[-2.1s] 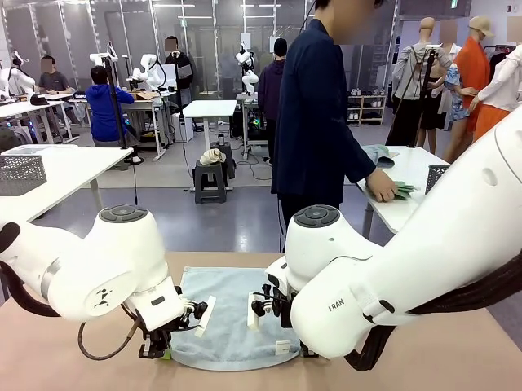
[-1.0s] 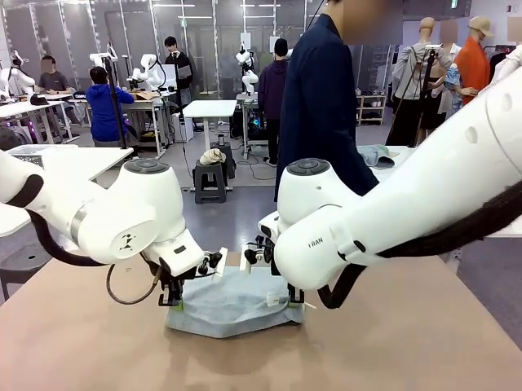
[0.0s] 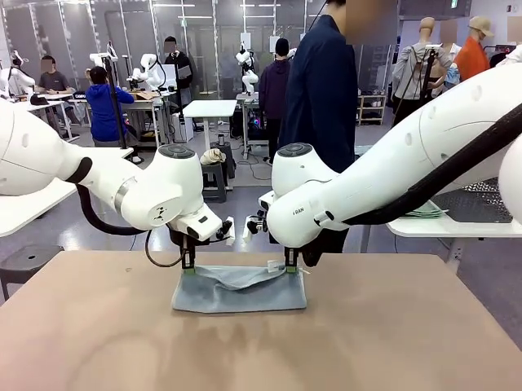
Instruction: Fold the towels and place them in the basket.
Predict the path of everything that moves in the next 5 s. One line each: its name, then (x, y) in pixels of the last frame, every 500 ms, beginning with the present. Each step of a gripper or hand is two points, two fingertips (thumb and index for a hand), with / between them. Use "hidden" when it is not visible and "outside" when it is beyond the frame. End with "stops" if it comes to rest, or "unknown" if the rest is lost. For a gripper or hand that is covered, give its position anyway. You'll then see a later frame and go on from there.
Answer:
green towel: hidden hidden hidden hidden hidden hidden hidden hidden hidden (398, 108) (386, 118)
hand on the right: outside outside outside (357, 141)/(364, 138) outside outside outside outside outside (391, 80)/(397, 77) (374, 79)/(380, 77)
robot's left gripper: (191, 272)/(191, 271) (184, 275)/(184, 273) (189, 274)/(189, 259) (186, 262)/(183, 240) (184, 266)/(186, 242) (136, 241)/(145, 223) (101, 243)/(110, 227) stops
robot's right gripper: (291, 268)/(291, 269) (295, 271)/(295, 273) (292, 257)/(289, 272) (295, 239)/(290, 262) (330, 254)/(316, 272) (342, 250)/(315, 259) (341, 250)/(314, 259) (341, 250)/(314, 259) (339, 253)/(311, 261) (319, 274)/(290, 271) (308, 280)/(279, 276)

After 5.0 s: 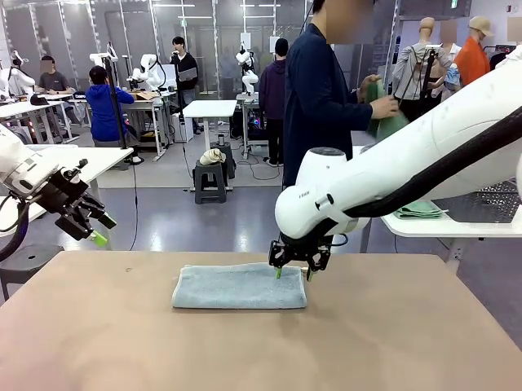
light blue towel: (240, 287) (240, 287) (240, 287) (240, 287) (240, 287) (240, 287) (253, 286) (268, 285) (284, 284) (279, 282) (273, 280)
green towel: (386, 118) (362, 153) (391, 143) hidden hidden hidden hidden hidden hidden hidden hidden
hand on the left: (393, 97)/(400, 103) (374, 133)/(375, 144) (411, 114)/(416, 124) (405, 134)/(410, 143) outside (381, 153)/(383, 161) (383, 154)/(385, 162) (385, 154)/(386, 163) (387, 155)/(387, 164) outside outside
hand on the right: (374, 79)/(380, 77) (365, 121)/(372, 122) (394, 101)/(402, 102) outside outside outside outside outside outside outside outside
robot's right gripper: (308, 280)/(279, 276) (311, 283)/(284, 280) (312, 285)/(284, 281) (309, 287)/(286, 285) (307, 289)/(288, 287) (299, 288)/(296, 288) (298, 288)/(296, 288) (314, 282)/(313, 282) (335, 278)/(334, 278) (334, 264)/(332, 264) (303, 246)/(301, 246)

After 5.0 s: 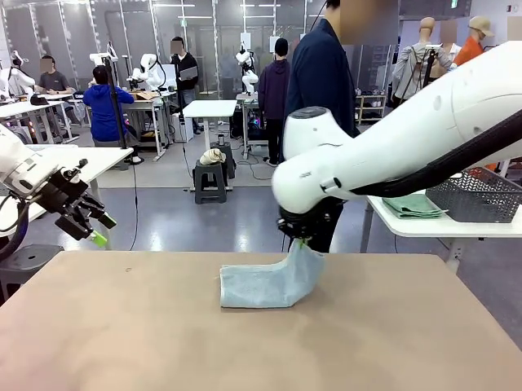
light blue towel: (273, 280) (263, 284) (253, 288) (246, 291) stops
hand on the left: outside outside outside outside outside (429, 190)/(431, 198) (426, 201)/(425, 210) outside outside outside (360, 220)/(356, 228)
robot's right gripper: (303, 246)/(301, 246) (257, 256)/(255, 256) (237, 277)/(235, 277) (226, 283)/(224, 283) (229, 281)/(213, 279) (256, 271)/(236, 268) (312, 267)/(291, 262) (311, 271)/(291, 266) (311, 271)/(291, 265) (311, 271)/(291, 266) (292, 280)/(272, 272)

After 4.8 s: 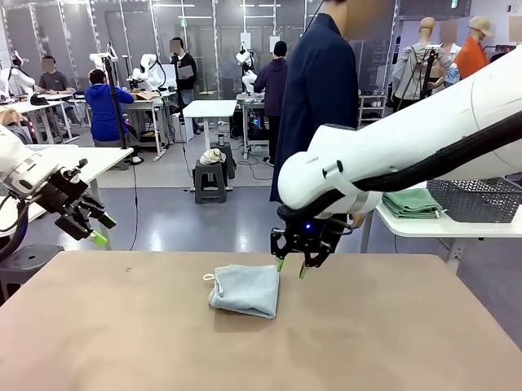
light blue towel: (245, 290) (245, 290) (245, 290) (245, 290) (245, 290) (245, 290) (245, 290) (255, 288) (278, 284) (330, 272) (378, 264)
light blue towel: hidden hidden (367, 154) (368, 154) (366, 149) (353, 128) (336, 121) (299, 159) (272, 186) (288, 197) (303, 205)
hand on the left: (360, 220)/(356, 228) outside outside outside (335, 190)/(331, 199) (296, 194)/(292, 202) (263, 196)/(260, 202) (262, 177)/(260, 184) (271, 158)/(269, 166) (286, 163)/(284, 171) (297, 172)/(294, 181)
hand on the right: outside outside outside outside (349, 150)/(353, 146) (343, 112)/(348, 108) (332, 85)/(339, 84) (299, 110)/(304, 114) (273, 135)/(274, 142) (289, 148)/(291, 154) (301, 158)/(304, 163)
robot's right gripper: (301, 276)/(280, 269) (287, 288)/(267, 279) (286, 298)/(266, 290) (281, 296)/(262, 289) (279, 298)/(261, 290) (271, 295)/(267, 293) (271, 295)/(270, 295) (271, 295)/(270, 295) (300, 285)/(299, 285) (358, 273)/(357, 273) (404, 262)/(403, 262)

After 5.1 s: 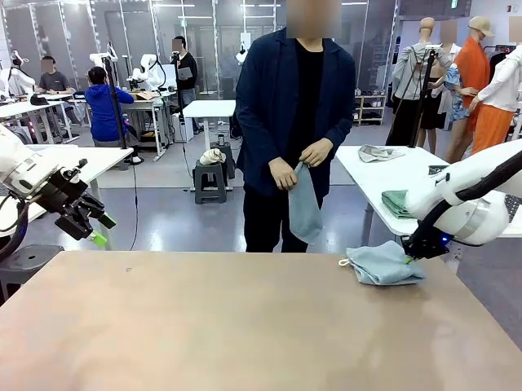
light blue towel: (385, 264) (395, 267) stops
light blue towel: (304, 204) (273, 209) (247, 208) (219, 207) (233, 227) (243, 241) (250, 245) (257, 250) (246, 239) (236, 221) (234, 256)
hand on the left: (295, 177)/(292, 187) (257, 194)/(253, 203) (221, 208)/(218, 214) (203, 213)/(204, 222) (206, 219)/(205, 227) (210, 221)/(209, 230) (215, 219)/(215, 229) (221, 217)/(221, 228) (207, 199)/(210, 211) (169, 146)/(163, 153) (168, 184)/(164, 192)
hand on the right: (301, 158)/(304, 163) (290, 159)/(294, 164) (251, 157)/(255, 163) (222, 158)/(227, 164) (253, 190)/(259, 197) (276, 212)/(282, 220) (286, 219)/(291, 227) (297, 227)/(301, 234) (288, 203)/(291, 212) (309, 140)/(311, 152) (308, 176)/(308, 189)
robot's right gripper: (410, 263)/(408, 263) (424, 265)/(414, 264) (433, 260)/(410, 256) (474, 196)/(446, 190) outside/(496, 141) stops

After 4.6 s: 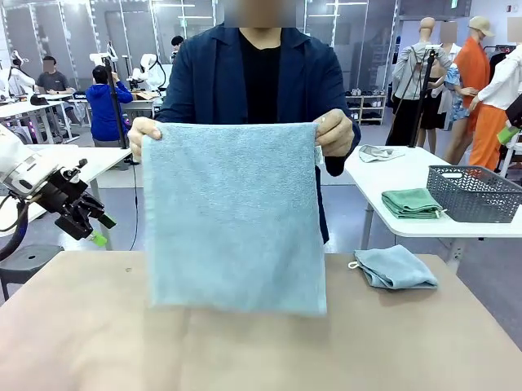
light blue towel: (234, 218) (234, 265) (234, 313) (235, 321) stops
hand on the left: (160, 134)/(152, 140) (171, 197)/(167, 205) (181, 259)/(182, 270) (196, 268)/(194, 277) (211, 263)/(205, 271) (251, 243)/(246, 251) (297, 219)/(294, 228) (328, 204)/(324, 214) outside outside outside
hand on the right: (315, 125)/(316, 138) (306, 188)/(306, 201) (297, 251)/(295, 264) (301, 254)/(306, 266) (309, 241)/(321, 251) (315, 221)/(327, 228) (320, 198)/(330, 203) (321, 181)/(328, 184) outside outside outside
robot's left gripper: (103, 244)/(113, 227) (103, 244)/(113, 227) (103, 244)/(113, 227) (103, 244)/(113, 227) (103, 244)/(113, 227) (103, 244)/(113, 227) (125, 245)/(138, 225) (166, 279)/(181, 255) (156, 282)/(172, 257) (159, 283)/(174, 258) (159, 307)/(169, 277)
robot's right gripper: outside/(496, 142) outside/(496, 142) outside/(496, 142) outside/(496, 142) outside/(496, 142) outside/(496, 142) (456, 174)/(427, 172) (358, 275)/(340, 291) (356, 304)/(344, 327) (353, 303)/(343, 329) (327, 326)/(327, 360)

